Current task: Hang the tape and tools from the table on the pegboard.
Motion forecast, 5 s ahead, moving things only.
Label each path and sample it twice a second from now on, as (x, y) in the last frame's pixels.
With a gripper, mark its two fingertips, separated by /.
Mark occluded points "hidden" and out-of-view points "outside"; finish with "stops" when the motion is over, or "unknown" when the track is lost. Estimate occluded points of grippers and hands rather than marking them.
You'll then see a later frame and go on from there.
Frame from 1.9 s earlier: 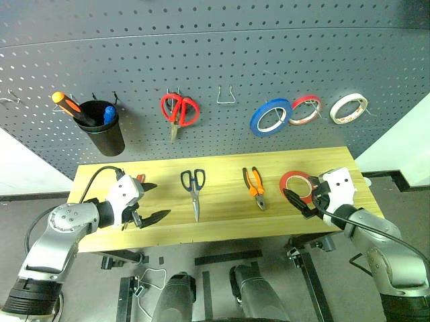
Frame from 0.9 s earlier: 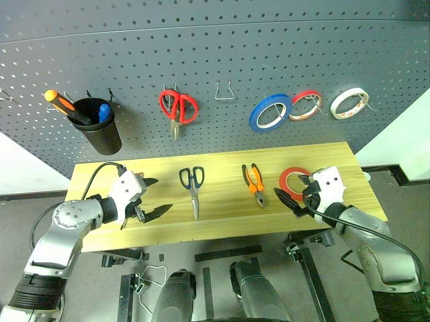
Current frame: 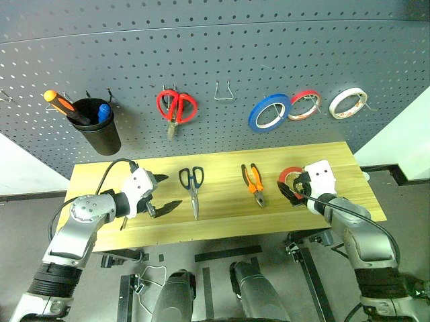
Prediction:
large red tape roll: (296, 184) (298, 180) (300, 175) (301, 173) (302, 172) (303, 171) (306, 170) (306, 171) (312, 184) (361, 152) (372, 127)
orange and black pliers: (254, 184) (255, 181) (256, 177) (256, 175) (257, 174) (258, 173) (259, 172) stops
blue-handled scissors: (193, 188) (192, 184) (192, 180) (192, 178) (192, 177) (193, 176) (193, 174) (194, 174) stops
red-handled screwdriver: (132, 197) (130, 193) (128, 190) (128, 188) (128, 187) (128, 186) (128, 184) (129, 184) (135, 182) stops
left gripper: (169, 176)/(183, 200) (171, 179)/(185, 204) (166, 184)/(181, 210) (163, 188)/(178, 213) (161, 188)/(176, 212) (160, 188)/(175, 212) (161, 187)/(177, 212) (167, 178)/(183, 205) (173, 169)/(189, 196) (183, 145)/(200, 172) (186, 134)/(204, 161)
right gripper: (277, 181)/(299, 174) (273, 183)/(291, 173) (269, 182)/(286, 171) (267, 181)/(286, 169) (268, 179)/(290, 170) (271, 178)/(294, 170) (279, 180)/(294, 170) (285, 180)/(294, 172) (294, 192)/(302, 186) (334, 158)/(345, 155) (343, 133)/(356, 131)

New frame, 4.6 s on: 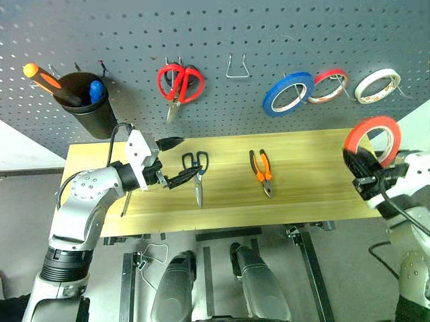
large red tape roll: (372, 143) (372, 123) (366, 102) (346, 91) (346, 95) (342, 93) (338, 92) (329, 89) (323, 87) stops
left gripper: (185, 139)/(202, 166) (186, 133)/(205, 160) (186, 133)/(206, 160) (187, 133)/(206, 160) (185, 134)/(205, 160) (184, 135)/(203, 162) (181, 138)/(201, 164) (178, 142)/(198, 168) (172, 158)/(190, 182) (168, 170)/(186, 193) (170, 172)/(187, 196)
right gripper: (343, 149)/(355, 146) (343, 129)/(356, 127) (337, 112)/(353, 109) (318, 101)/(333, 98) (318, 105)/(333, 101) (310, 126)/(328, 122) (299, 153)/(319, 148) (288, 196)/(312, 188) (256, 170)/(278, 163) (250, 166)/(269, 159) (250, 167)/(269, 161)

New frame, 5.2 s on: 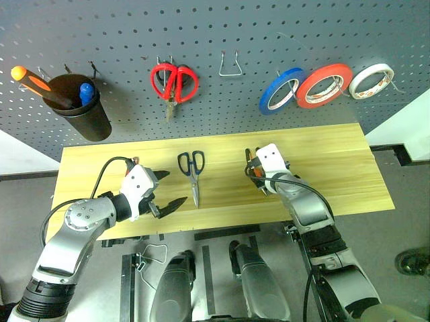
large red tape roll: (325, 86) (325, 85) (326, 85) (330, 86) (336, 87) (336, 86) (334, 86) (332, 85) stops
orange and black pliers: (259, 171) (259, 171) (260, 168) (260, 164) (267, 121) (268, 26) (255, 14) (243, 3) (235, 8) (233, 14) (239, 21)
left gripper: (171, 172)/(187, 197) (171, 172)/(188, 196) (171, 171)/(189, 195) (170, 163)/(189, 188) (157, 140)/(180, 161) (144, 121)/(171, 139) (154, 121)/(181, 143) (164, 121)/(191, 146) (166, 123)/(192, 147) stops
right gripper: (251, 168)/(269, 162) (255, 173)/(266, 169) (258, 174)/(267, 171) (258, 175)/(268, 167) (259, 137)/(276, 124) (254, 45)/(278, 32) (241, 23)/(268, 16) (229, 0)/(258, 0) (219, 11)/(247, 6) (216, 19)/(243, 13) (224, 27)/(250, 22)

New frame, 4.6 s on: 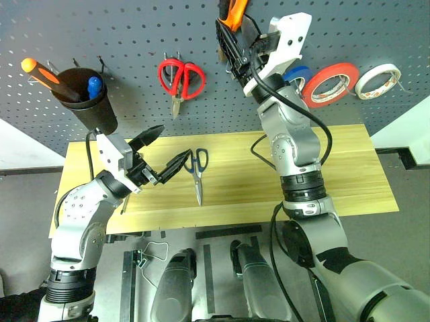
orange and black pliers: (232, 15) (241, 22) (250, 30) (245, 46) (245, 49) stops
left gripper: (165, 125)/(191, 149) (166, 124)/(192, 149) (167, 124)/(193, 148) (167, 124)/(193, 148) (165, 131)/(190, 153) (162, 141)/(187, 160) (167, 164)/(196, 172) (173, 181)/(206, 180) (173, 181)/(206, 179) (180, 176)/(212, 175) (184, 176)/(215, 175)
right gripper: (216, 19)/(243, 14) (225, 29)/(251, 24) (234, 39)/(259, 34) (226, 46)/(260, 39) (226, 81)/(257, 68) (228, 123)/(253, 103) (231, 147)/(252, 124) (234, 156)/(257, 134) (238, 175)/(260, 152) (238, 182)/(259, 158) (239, 180)/(259, 156)

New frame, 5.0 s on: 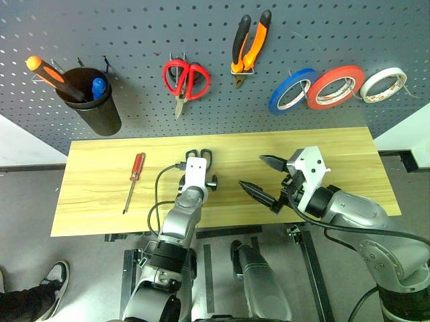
blue-handled scissors: (199, 172) (203, 169) (208, 166) (212, 164) (226, 167) (220, 146) (204, 118) (189, 104) (181, 98) (170, 97) (177, 98)
left gripper: (184, 176)/(215, 175) (192, 176)/(214, 175) (201, 175)/(213, 175) (209, 174)/(213, 174) (222, 176)/(226, 178) (213, 155)/(219, 157) (196, 130)/(205, 133) (183, 120)/(192, 122) (175, 113)/(184, 116) (165, 109)/(173, 111) (147, 128)/(161, 129)
right gripper: (239, 180)/(259, 156) (240, 179)/(261, 154) (241, 177)/(262, 152) (242, 175)/(264, 151) (247, 173)/(269, 148) (271, 158)/(295, 134) (273, 157)/(298, 132) (274, 159)/(298, 134) stops

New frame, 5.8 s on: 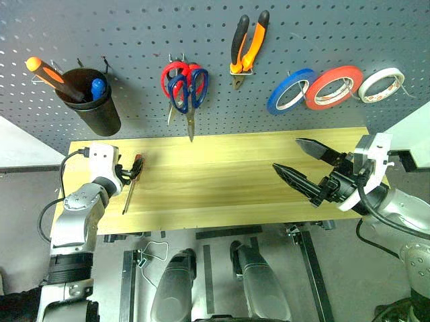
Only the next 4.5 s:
large red tape roll: (334, 87) (334, 87) (335, 86) (337, 86) (336, 85) (338, 88) (336, 96) (327, 105) (329, 108) (331, 109)
orange and black pliers: (247, 50) (247, 49) (247, 48) (248, 47) (248, 46) (251, 50) (253, 59) (249, 71) (252, 73) (255, 74)
blue-handled scissors: (189, 101) (181, 105) (180, 102) (187, 99) (187, 99) (185, 100) (190, 104) (191, 113) (196, 114) (200, 114)
red-handled screwdriver: (134, 179) (133, 179) (133, 179) (135, 179) (142, 181) (162, 164) (168, 122) (151, 75) (133, 57) (120, 42)
left gripper: (118, 157)/(142, 158) (119, 164)/(143, 167) (119, 169)/(139, 171) (131, 172)/(143, 172) (143, 172)/(150, 174) (162, 155)/(171, 159) (165, 112)/(178, 119) (147, 59)/(165, 68) (127, 40)/(146, 49) (112, 25)/(132, 33)
right gripper: (273, 164)/(295, 139) (270, 166)/(293, 141) (271, 170)/(292, 145) (272, 171)/(293, 146) (271, 170)/(292, 145) (270, 169)/(290, 139) (272, 159)/(291, 122) (270, 142)/(290, 98) stops

